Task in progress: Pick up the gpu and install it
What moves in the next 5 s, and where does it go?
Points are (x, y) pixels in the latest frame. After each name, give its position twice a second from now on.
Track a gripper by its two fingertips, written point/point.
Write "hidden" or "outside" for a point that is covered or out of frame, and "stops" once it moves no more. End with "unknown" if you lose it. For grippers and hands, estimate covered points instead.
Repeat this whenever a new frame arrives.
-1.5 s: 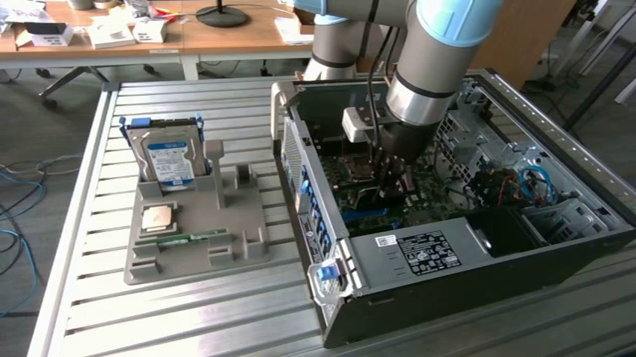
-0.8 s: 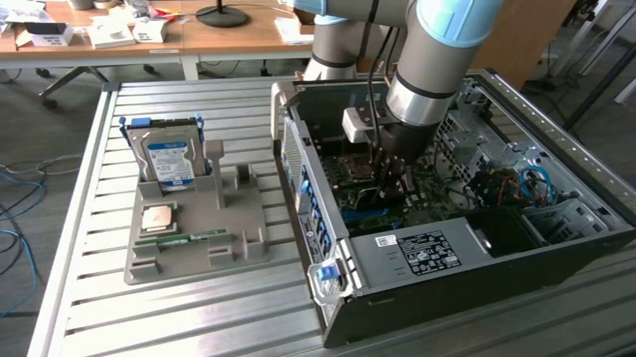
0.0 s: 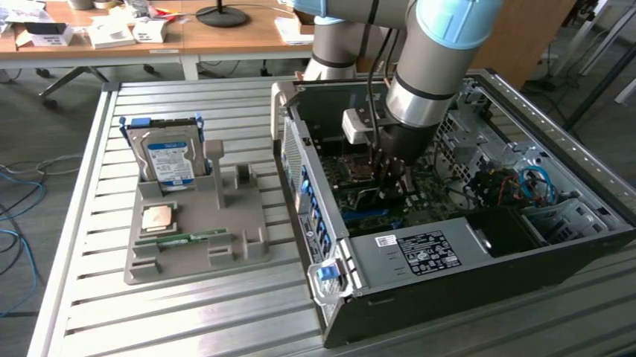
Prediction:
gripper: (374, 190)/(377, 198) (374, 190)/(377, 198) (374, 190)/(377, 198) (373, 190)/(377, 198) (373, 190)/(377, 198) (373, 190)/(377, 199) (373, 188)/(378, 200) (374, 186)/(379, 198) (375, 181)/(380, 193) (377, 175)/(383, 187) (379, 169)/(385, 181)

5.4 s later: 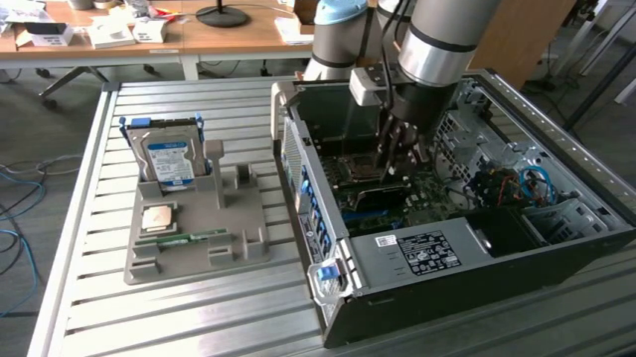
gripper: (381, 164)/(386, 176) (382, 159)/(388, 171) (384, 154)/(389, 166) (384, 154)/(390, 166) (384, 154)/(390, 166) (384, 154)/(389, 166) (386, 159)/(387, 161) (387, 160)/(387, 160) (386, 160)/(387, 160) (381, 161)/(381, 161) (376, 161)/(377, 162)

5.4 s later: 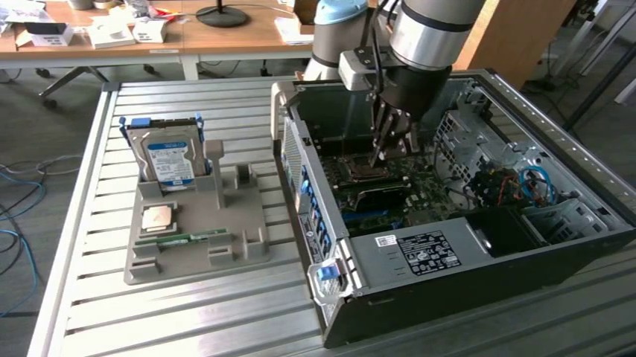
gripper: (376, 162)/(376, 162) (375, 165)/(375, 165) (374, 168)/(374, 169) (373, 172)/(373, 172) (372, 172)/(372, 173) (371, 170)/(371, 171) (370, 173)/(370, 173) (369, 177)/(369, 177) (369, 178)/(369, 178) stops

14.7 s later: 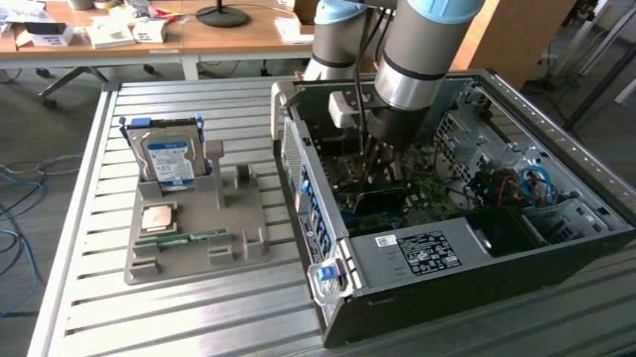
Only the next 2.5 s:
gripper: (366, 183)/(366, 183) (368, 177)/(368, 177) (371, 168)/(371, 169) (371, 167)/(371, 167) stops

